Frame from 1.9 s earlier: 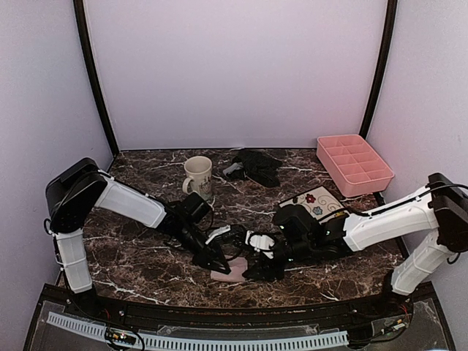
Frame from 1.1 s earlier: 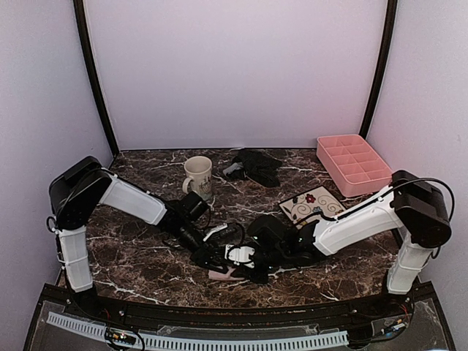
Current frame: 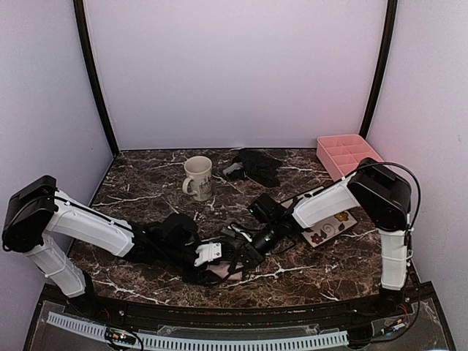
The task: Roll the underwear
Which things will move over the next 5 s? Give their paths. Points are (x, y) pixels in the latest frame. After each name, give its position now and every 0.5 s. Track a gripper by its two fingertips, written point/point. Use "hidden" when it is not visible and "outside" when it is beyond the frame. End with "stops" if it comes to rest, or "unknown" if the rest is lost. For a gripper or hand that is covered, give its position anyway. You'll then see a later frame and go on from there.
pale pink underwear: (224, 271) (228, 271) (232, 271) (234, 272) (232, 272) (238, 263) (284, 204) (330, 146) (363, 155) (363, 168) (356, 175)
robot's left gripper: (218, 264)/(219, 279) (222, 273)/(223, 277) (228, 273)/(229, 274) (229, 273)/(230, 273) (229, 271)/(230, 270) (222, 270)/(224, 269) (208, 241)/(214, 245) (198, 202)/(215, 212) (189, 203)/(208, 213) stops
robot's right gripper: (231, 272)/(232, 271) (240, 269)/(244, 263) (249, 272)/(252, 259) (239, 283)/(241, 268) (235, 278)/(236, 264) (238, 272)/(238, 268) (273, 223)/(276, 221) (336, 131)/(340, 133) (371, 150)/(374, 152) (366, 168)/(369, 170) (360, 176)/(362, 179)

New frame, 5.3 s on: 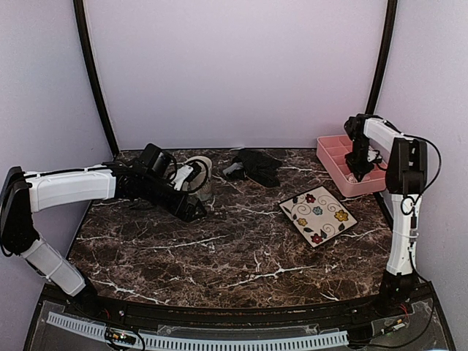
black striped underwear: (254, 167) (254, 167) (254, 167) (254, 167) (254, 167) (254, 167) (254, 167) (253, 167) (247, 164) (235, 169) (246, 223)
robot's left gripper: (186, 202)/(205, 214) (186, 202)/(205, 214) (186, 202)/(206, 214) (187, 201)/(207, 213) (189, 176)/(210, 187) (172, 154)/(198, 154) (157, 153)/(183, 150) (148, 155)/(173, 151) (153, 162)/(178, 158) (153, 156)/(178, 153) (161, 200)/(178, 202)
robot's right gripper: (357, 178)/(358, 180) (351, 186)/(353, 188) (352, 174)/(357, 181) (352, 163)/(360, 174) (359, 129)/(376, 151) (329, 125)/(350, 139) (264, 161)/(285, 162) (261, 178)/(275, 177) (248, 156)/(249, 156) (240, 132)/(240, 133) (272, 204)/(284, 207)

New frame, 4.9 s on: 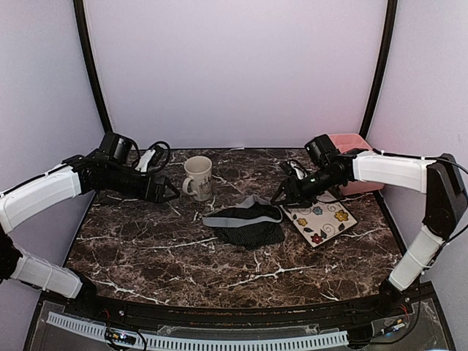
black striped underwear: (246, 223) (246, 223) (247, 223) (247, 222) (250, 200) (254, 177) (243, 168) (242, 159) (241, 151) (239, 147) (249, 150)
robot's left gripper: (160, 192)/(179, 194) (169, 215)/(182, 213) (182, 222)/(193, 214) (182, 226)/(192, 218) (177, 215)/(186, 212) (180, 201)/(186, 215) (218, 212)/(220, 231) (234, 209)/(240, 226) (244, 198)/(253, 213) (237, 184)/(250, 202) (231, 180)/(243, 192)
robot's right gripper: (271, 203)/(283, 206) (266, 206)/(280, 204) (251, 195)/(264, 191) (256, 193)/(257, 193) (247, 160)/(247, 160) (252, 122)/(252, 122) (248, 98)/(249, 98) (250, 80)/(250, 80) (246, 76)/(247, 76) (240, 77)/(240, 77) (248, 73)/(249, 73)

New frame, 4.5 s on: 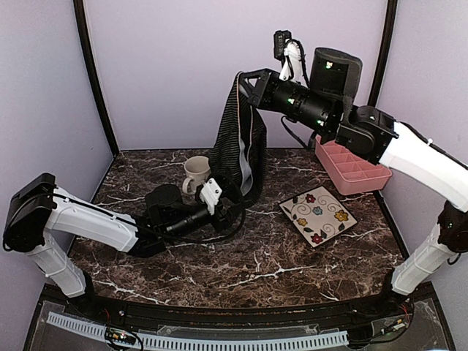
black striped underwear: (238, 146) (250, 150) (252, 161) (247, 182) (222, 189) (210, 251) (210, 251) (212, 249) (226, 236) (226, 236) (219, 238)
robot's left gripper: (236, 184)/(250, 201) (231, 180)/(243, 192) (221, 182)/(223, 183) (187, 186)/(188, 188) (179, 182)/(180, 183) (195, 256)/(196, 281) (189, 252)/(192, 268) (188, 256)/(189, 271) (204, 256)/(204, 273) (223, 270)/(223, 286) (217, 275)/(217, 276)
robot's right gripper: (240, 77)/(241, 77) (249, 73)/(250, 74) (285, 86)/(286, 86) (307, 121)/(307, 122) (281, 121)/(281, 122) (279, 229)/(303, 225) (255, 232)/(266, 230) (238, 234)/(246, 233) (251, 200)/(259, 199) (262, 251)/(267, 250) (262, 258)/(266, 257)

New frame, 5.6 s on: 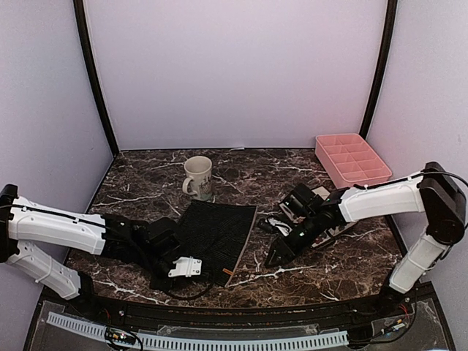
black striped underwear: (208, 242) (211, 241) (211, 241) (207, 246) (214, 243) (218, 241) (221, 240) (223, 240) (210, 243) stops
robot's left gripper: (185, 280)/(185, 286) (172, 237)/(177, 252) (172, 219)/(182, 231) (186, 234)/(193, 248) (199, 253)/(201, 269) (232, 274)/(230, 290) (238, 283)/(237, 286) (208, 241)/(208, 242) (171, 221)/(172, 221) (169, 225)/(170, 225) (170, 225)/(170, 226)
robot's right gripper: (266, 266)/(272, 263) (258, 223)/(268, 221) (247, 205)/(259, 203) (253, 214)/(253, 214) (262, 198)/(262, 198) (264, 198)/(265, 198) (265, 201)/(266, 201) (283, 226)/(286, 226) (270, 210)/(280, 208) (271, 254)/(274, 239) (263, 260)/(267, 249)

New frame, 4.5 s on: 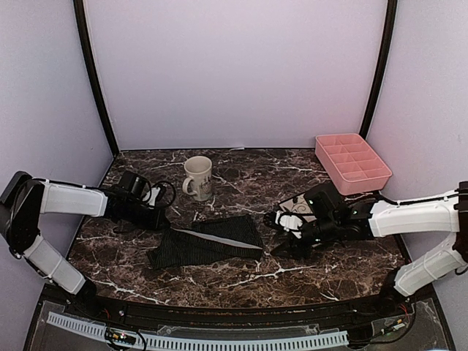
black striped underwear: (207, 243) (207, 243) (207, 243) (206, 242) (209, 220) (218, 174) (219, 181) (225, 182) (230, 206) (236, 229) (236, 250)
robot's left gripper: (169, 225)/(170, 225) (170, 225)/(170, 226) (168, 226)/(168, 226) (167, 225)/(168, 225) (159, 191)/(159, 192) (158, 144)/(158, 144) (164, 150)/(164, 150) (181, 195)/(183, 206) (188, 219)/(192, 232) (195, 234)/(201, 242) (197, 280)/(201, 288)
robot's right gripper: (271, 254)/(274, 239) (263, 260)/(267, 249) (261, 256)/(266, 252) (258, 255)/(259, 255) (270, 206)/(271, 206) (279, 151)/(279, 150) (277, 143)/(277, 143) (289, 197)/(294, 193) (279, 218)/(286, 215) (267, 225)/(274, 223) (270, 227)/(277, 225)

